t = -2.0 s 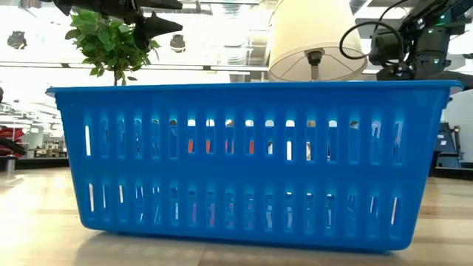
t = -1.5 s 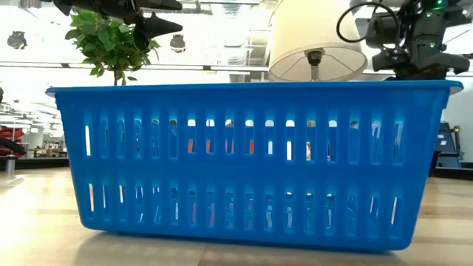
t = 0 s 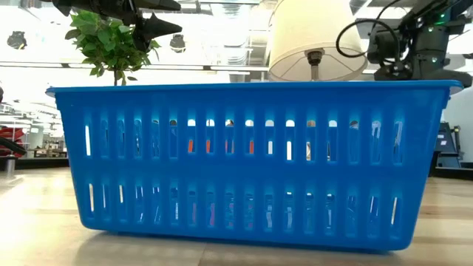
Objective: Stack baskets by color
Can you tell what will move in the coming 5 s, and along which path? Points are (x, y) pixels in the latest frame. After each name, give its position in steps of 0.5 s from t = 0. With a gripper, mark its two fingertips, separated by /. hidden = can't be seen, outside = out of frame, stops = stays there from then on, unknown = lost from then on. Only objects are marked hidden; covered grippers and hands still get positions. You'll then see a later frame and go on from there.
robot's left gripper: (182, 29)/(181, 10) (182, 29)/(181, 10) (182, 29)/(181, 10) (182, 29)/(181, 9) (182, 29)/(181, 9) (182, 31)/(180, 11) (181, 33)/(179, 14) (180, 34)/(179, 15) (167, 50)/(162, 29) (156, 67)/(131, 43) (182, 79)/(143, 46)
robot's right gripper: (414, 133)/(406, 134) (407, 133)/(406, 133) (403, 132)/(401, 132) (405, 132)/(402, 132) (406, 133)/(399, 131) (401, 120)/(400, 119) (403, 136)/(403, 136) (411, 127)/(411, 127) (408, 89)/(408, 89) outside outside

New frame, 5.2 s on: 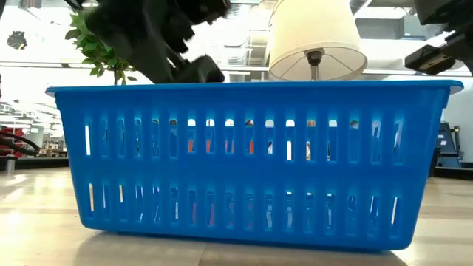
blue plastic basket: (251, 161) (231, 159) (225, 96) (228, 36) (232, 96) (233, 123) (233, 131) (233, 140) stops
robot's left gripper: (200, 112)/(166, 83) (206, 175)/(184, 162) (184, 122)/(184, 122) (221, 52)/(221, 52) (215, 89)/(215, 89) (229, 113)/(229, 113) (229, 124)/(229, 124) (230, 123)/(228, 124) (228, 123)/(226, 126) (225, 130)/(225, 131) (226, 130)/(226, 130)
robot's right gripper: outside outside outside/(470, 102) (441, 98)/(439, 98) (381, 89)/(380, 90) (371, 90)/(371, 90) (372, 91)/(372, 91) (373, 91)/(373, 91) (374, 91)/(374, 92) (377, 92)/(377, 92) (379, 91)/(379, 91)

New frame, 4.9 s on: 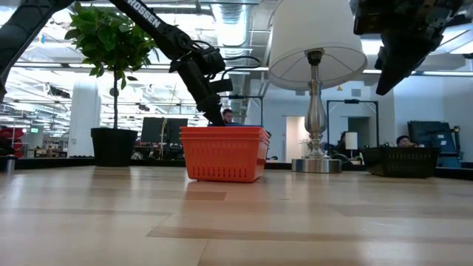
robot's left gripper: (226, 130)/(226, 130) (226, 129)/(226, 129) (223, 129)/(223, 129) (219, 131)/(219, 131) (218, 134)/(219, 132) (223, 122)/(226, 118) (212, 122)/(214, 116) (225, 112)/(224, 110) (211, 130)/(211, 130) (202, 136)/(202, 136) (212, 130)/(212, 130)
robot's right gripper: (379, 91)/(379, 91) (379, 91)/(379, 91) (379, 91)/(378, 91) (378, 91)/(378, 91) (378, 91)/(378, 91) (379, 91)/(378, 91) (370, 94)/(370, 95) (350, 95)/(350, 95) (338, 94)/(338, 94) (333, 92)/(333, 92) (336, 89)/(336, 90)

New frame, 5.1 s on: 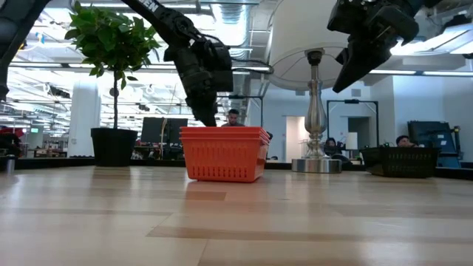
robot's left gripper: (215, 131)/(215, 131) (211, 150)/(211, 150) (214, 136)/(214, 136) (191, 105)/(191, 105) (141, 125)/(141, 125) (163, 120)/(163, 120) (163, 112)/(163, 112) (163, 108)/(163, 108) (183, 77)/(183, 77) (191, 51)/(191, 51) (192, 42)/(192, 42)
robot's right gripper: (336, 89)/(336, 89) (332, 88)/(332, 88) (332, 88)/(332, 89) (380, 90)/(380, 90) outside outside outside outside (446, 97)/(446, 98) (435, 97)/(436, 97) (414, 103)/(414, 103)

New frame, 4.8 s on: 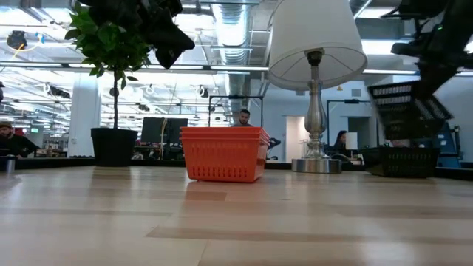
black plastic basket: (408, 111) (406, 123) (402, 130) (390, 125) (383, 127) (390, 136) (399, 146) (400, 154) (400, 154) (401, 155) (405, 158)
black plastic basket: (401, 162) (401, 162) (395, 157) (384, 161) (382, 162) (390, 163) (398, 163) (399, 163) (399, 163) (400, 163) (404, 163)
robot's right gripper: (421, 100)/(421, 100) (414, 110)/(415, 110) (408, 123)/(408, 123) (395, 120)/(396, 120) (385, 116)/(385, 116) (390, 127)/(390, 128) (406, 137)/(406, 137) (400, 137)/(410, 139) (383, 127)/(395, 129) (366, 130)/(366, 130) (374, 145)/(374, 145)

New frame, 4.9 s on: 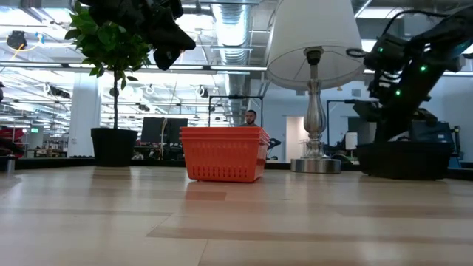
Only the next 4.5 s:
stack of orange baskets: (225, 154) (225, 154) (225, 154) (225, 154) (225, 154) (234, 154) (244, 154) (252, 154) stops
robot's left gripper: (194, 46)/(194, 46) (195, 44)/(195, 44) (185, 52)/(185, 52) (154, 127)/(154, 127) (175, 163)/(175, 163) (200, 147)/(200, 147) (198, 10)/(198, 10) (144, 24)/(144, 24) (124, 40)/(124, 40) (122, 45)/(122, 45)
robot's right gripper: (374, 142)/(374, 142) (356, 111)/(356, 111) (369, 60)/(369, 61) (345, 13)/(345, 14) (323, 13)/(323, 14) (316, 22)/(316, 22) outside (306, 14)/(306, 14) (330, 50)/(330, 50) (346, 74)/(346, 74)

